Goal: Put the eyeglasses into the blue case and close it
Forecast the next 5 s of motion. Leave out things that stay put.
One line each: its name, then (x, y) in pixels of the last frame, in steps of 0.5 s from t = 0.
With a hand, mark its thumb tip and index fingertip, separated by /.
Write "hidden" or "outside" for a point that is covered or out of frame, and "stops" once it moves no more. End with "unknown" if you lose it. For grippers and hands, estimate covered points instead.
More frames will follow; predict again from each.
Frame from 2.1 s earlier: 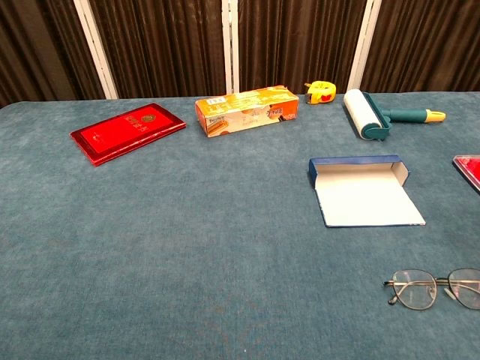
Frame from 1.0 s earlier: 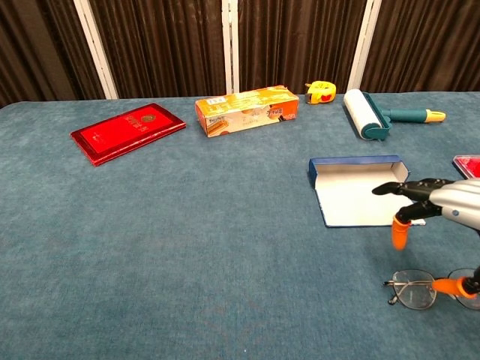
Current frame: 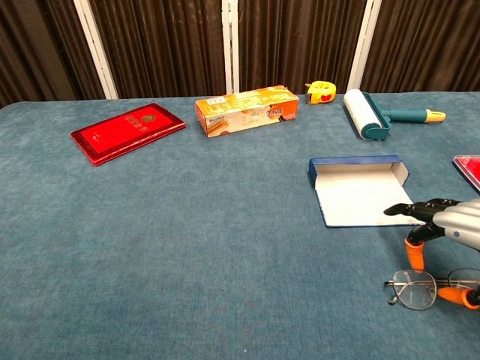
thin-framed eyeglasses: (440, 289) (441, 290) (434, 274) (405, 227) (372, 186) (364, 183) (359, 182) (359, 182) (359, 181) (359, 175) (359, 175)
robot hand with orange fingertips: (438, 292)/(419, 273) (437, 290)/(427, 282) (430, 271)/(425, 268) (401, 224)/(400, 222) (370, 183)/(370, 181) (365, 182)/(353, 161) (367, 186)/(328, 127) (361, 192)/(322, 131) (353, 184)/(317, 125) (353, 174)/(319, 115) (364, 194)/(321, 129)

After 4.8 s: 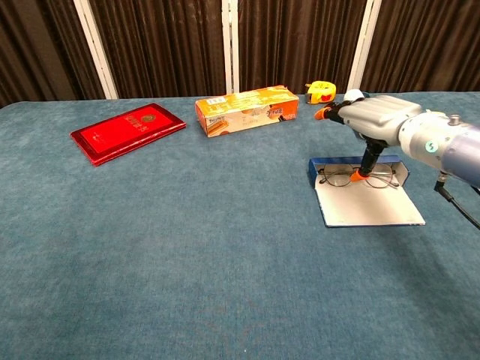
thin-framed eyeglasses: (359, 175) (359, 175) (359, 175) (358, 175) (358, 174) (357, 173) (351, 166) (349, 164) (349, 185) (356, 227) (345, 254)
blue glasses case: (364, 191) (364, 191) (364, 191) (364, 190) (363, 190) (362, 188) (356, 177) (354, 170) (353, 187) (358, 228) (345, 251)
robot hand with orange fingertips: (350, 178)/(315, 117) (384, 218)/(329, 147) (381, 224)/(326, 156) (378, 228)/(324, 163) (377, 229)/(323, 167) (376, 227)/(332, 177) (368, 208)/(338, 176) (364, 193)/(344, 170) (368, 201)/(357, 188) (384, 222)/(371, 215) (370, 232)/(355, 229)

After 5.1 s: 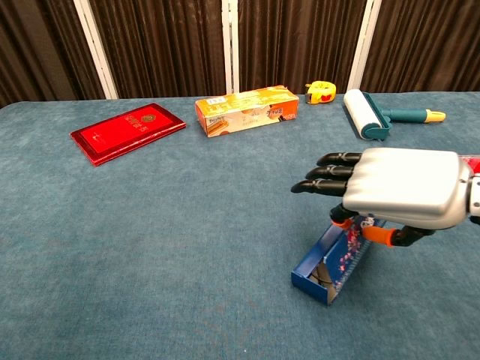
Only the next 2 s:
robot hand with orange fingertips: (363, 232)/(348, 229) (359, 236)/(267, 177) (384, 238)/(289, 178) (379, 272)/(283, 223) (362, 262)/(323, 241)

